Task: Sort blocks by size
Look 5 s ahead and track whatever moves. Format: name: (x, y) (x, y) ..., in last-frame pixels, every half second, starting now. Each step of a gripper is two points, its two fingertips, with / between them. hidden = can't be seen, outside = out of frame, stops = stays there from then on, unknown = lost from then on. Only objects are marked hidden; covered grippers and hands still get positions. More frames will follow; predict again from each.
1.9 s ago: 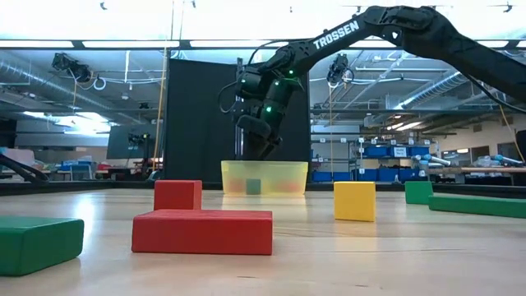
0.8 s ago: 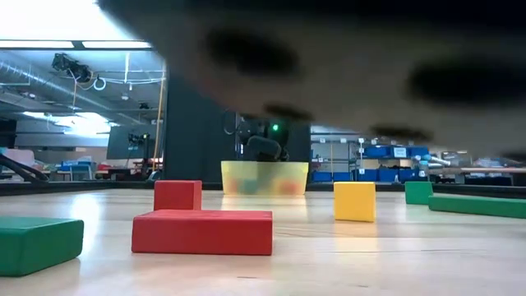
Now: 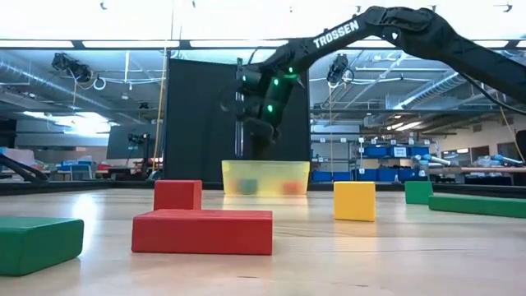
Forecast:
robot's right gripper: (251, 165)/(251, 165) (260, 147)/(262, 148) (267, 165)/(274, 168) (264, 178)/(271, 179) (270, 189)/(276, 190) (273, 189)/(273, 189) (263, 165)/(263, 165) (255, 159)/(260, 163) (259, 178)/(263, 179) (256, 181)/(260, 182) (259, 191)/(262, 192)

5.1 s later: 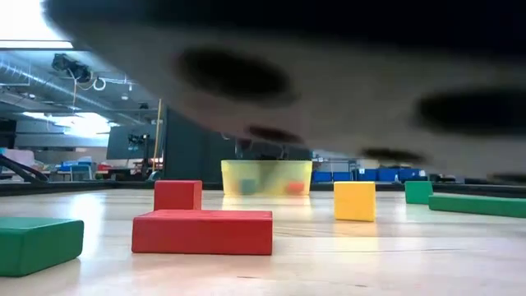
long yellow block: (267, 187) (270, 187) (263, 154) hidden hidden hidden hidden hidden hidden hidden hidden
robot's left gripper: outside outside outside outside outside outside outside outside outside outside (175, 75)/(157, 28)
robot's right gripper: (260, 192)/(263, 192) (264, 191)/(266, 191) (250, 156)/(252, 158) (202, 79)/(205, 89) outside outside outside outside outside (210, 7)/(211, 8) outside

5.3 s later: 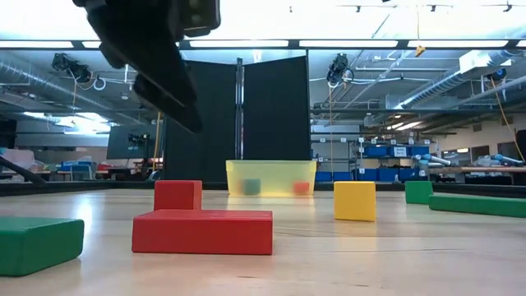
red cube: (178, 198) (178, 198) (178, 198) (217, 167) (256, 136) (253, 136) (278, 183) (283, 186) stops
robot's left gripper: (199, 131)/(190, 104) (186, 171)/(172, 160) (177, 208)/(153, 207) (195, 208)/(188, 207) (251, 149)/(255, 142) (254, 140)/(262, 135) (249, 134)/(268, 114) (234, 53)/(240, 32) (235, 40)/(240, 16) (231, 36)/(234, 9) (227, 38)/(230, 10)
robot's right gripper: outside outside outside outside outside outside (319, 27)/(321, 34) (373, 50)/(373, 67) (410, 103)/(415, 118) (425, 104)/(425, 132) (385, 116)/(382, 146)

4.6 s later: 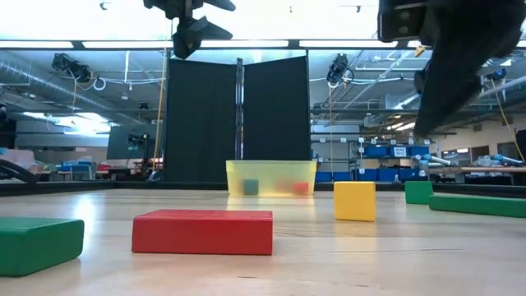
yellow cube: (354, 201) (354, 201) (352, 202) (356, 199) (321, 148) (295, 114) (297, 135) (303, 177) (304, 186) stops
robot's left gripper: (232, 36)/(234, 9) (224, 39)/(226, 11) (220, 32)/(219, 1) (211, 18)/outside (204, 4)/outside (203, 11)/outside (212, 35)/(218, 7) (225, 60)/(234, 34) (229, 99)/(231, 69) (231, 124)/(236, 102) (267, 146)/(280, 123)
robot's right gripper: (421, 105)/(417, 132) (371, 128)/(371, 153) (332, 171)/(346, 185) (348, 213)/(359, 218) (346, 198)/(351, 203) (277, 96)/(285, 102) (279, 94)/(289, 105) (305, 32)/(313, 45) (324, 49)/(331, 69) (320, 44)/(327, 71) (328, 17)/(329, 49)

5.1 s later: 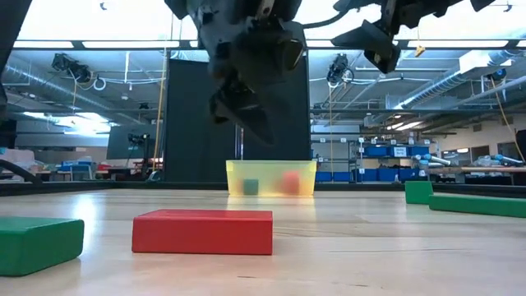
long red block: (202, 232) (202, 232) (202, 232) (202, 232) (202, 232) (202, 232) (202, 232) (202, 232) (202, 232) (224, 185) (268, 13)
robot's left gripper: (272, 143)/(287, 119) (226, 143)/(232, 123) (188, 149)/(188, 126) (168, 158)/(139, 145) (168, 131)/(137, 114) (247, 109)/(265, 69) (214, 170)/(222, 132) (197, 184)/(178, 176) (210, 241)/(186, 256) (220, 247)/(224, 248) outside
robot's right gripper: (333, 12)/(331, 45) outside/(337, 14) outside/(343, 3) outside/(339, 24) outside/(315, 15) outside outside outside outside outside outside

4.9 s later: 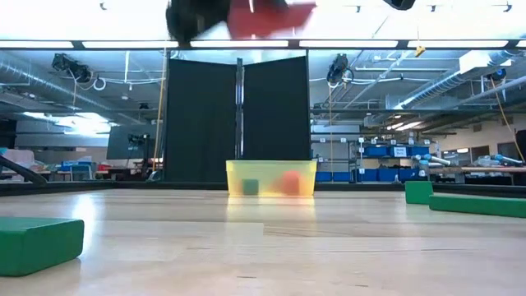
long green block: (480, 206) (480, 206) (480, 206) (480, 206) (480, 206) (480, 206) (480, 206) (472, 199) (366, 119) (220, 7) hidden
robot's left gripper: (272, 50)/(281, 26) outside outside outside outside outside outside outside outside outside outside
robot's right gripper: outside outside outside outside (480, 81)/(477, 101) (496, 162)/(492, 168) (484, 223)/(483, 217) (486, 229)/(485, 227) (379, 113)/(381, 131) outside outside

